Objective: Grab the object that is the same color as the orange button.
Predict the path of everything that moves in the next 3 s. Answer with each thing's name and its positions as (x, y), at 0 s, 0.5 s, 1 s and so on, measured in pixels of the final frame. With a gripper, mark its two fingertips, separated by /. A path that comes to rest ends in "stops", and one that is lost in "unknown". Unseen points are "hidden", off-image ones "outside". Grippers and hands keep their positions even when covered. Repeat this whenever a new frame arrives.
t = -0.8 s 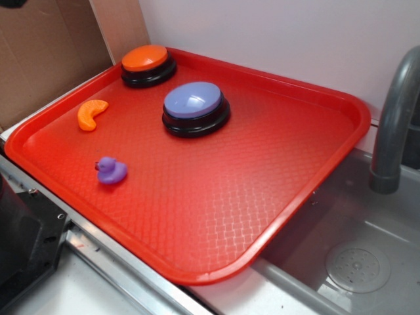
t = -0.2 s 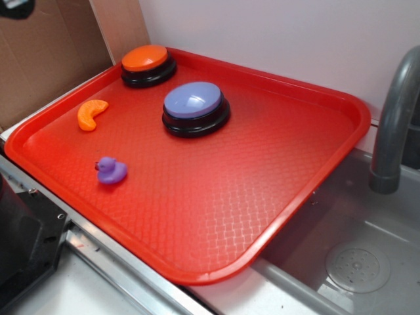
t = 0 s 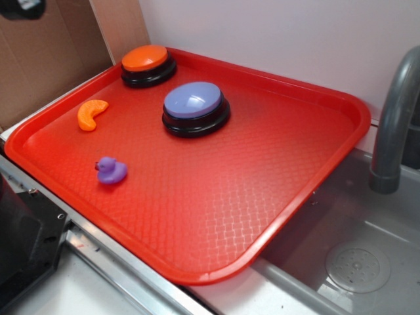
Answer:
robot's right gripper: outside/(35, 20) (17, 50)/(63, 41) (43, 86)/(87, 78) (64, 117)/(105, 110) (80, 119)/(109, 113) (84, 119)/(107, 114) (81, 120)/(104, 116)

